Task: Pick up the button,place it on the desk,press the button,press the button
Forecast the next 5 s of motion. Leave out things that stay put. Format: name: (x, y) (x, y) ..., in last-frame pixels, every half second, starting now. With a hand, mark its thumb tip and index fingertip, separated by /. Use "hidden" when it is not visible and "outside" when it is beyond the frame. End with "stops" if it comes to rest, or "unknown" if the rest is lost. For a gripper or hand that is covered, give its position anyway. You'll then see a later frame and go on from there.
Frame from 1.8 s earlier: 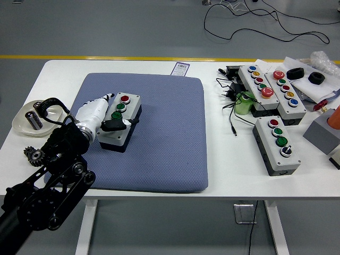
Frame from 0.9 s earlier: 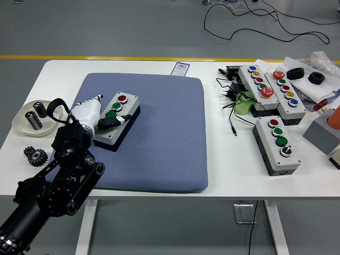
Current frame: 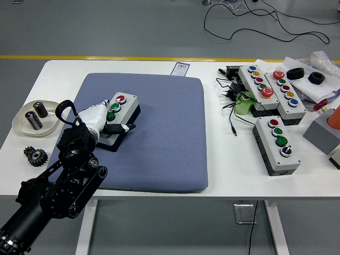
grey push-button box: (117, 122) (116, 123) (123, 123) (130, 123) stops
white five-fingered robot hand: (134, 126)/(108, 102) (133, 130)/(107, 106) (140, 129)/(114, 105) (145, 127)/(121, 105) (139, 120)/(121, 109) (133, 113)/(117, 102) (144, 118)/(126, 95) (150, 125)/(129, 97) (149, 131)/(128, 103) (145, 135)/(127, 106) (141, 136)/(125, 107)

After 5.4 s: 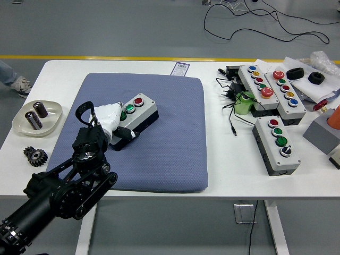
grey push-button box: (129, 122) (131, 114) (149, 132) (137, 139) (128, 143) stops
white five-fingered robot hand: (139, 133)/(122, 105) (133, 129)/(127, 95) (148, 149)/(155, 114) (136, 155)/(145, 120) (130, 156)/(137, 121) (143, 136)/(144, 94) (150, 112)/(144, 91) (150, 117)/(145, 112) (152, 131)/(148, 126) (153, 139)/(149, 131) (150, 133)/(146, 125)

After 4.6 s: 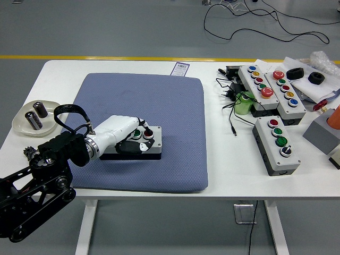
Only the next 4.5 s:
white five-fingered robot hand: (153, 141)/(149, 132) (150, 131)/(146, 123) (142, 134)/(137, 131) (139, 136)/(134, 131) (117, 94)/(116, 88) (87, 73)/(94, 70) (75, 78)/(88, 78) (79, 82)/(91, 81) (80, 85)/(91, 84) (80, 87)/(91, 86)

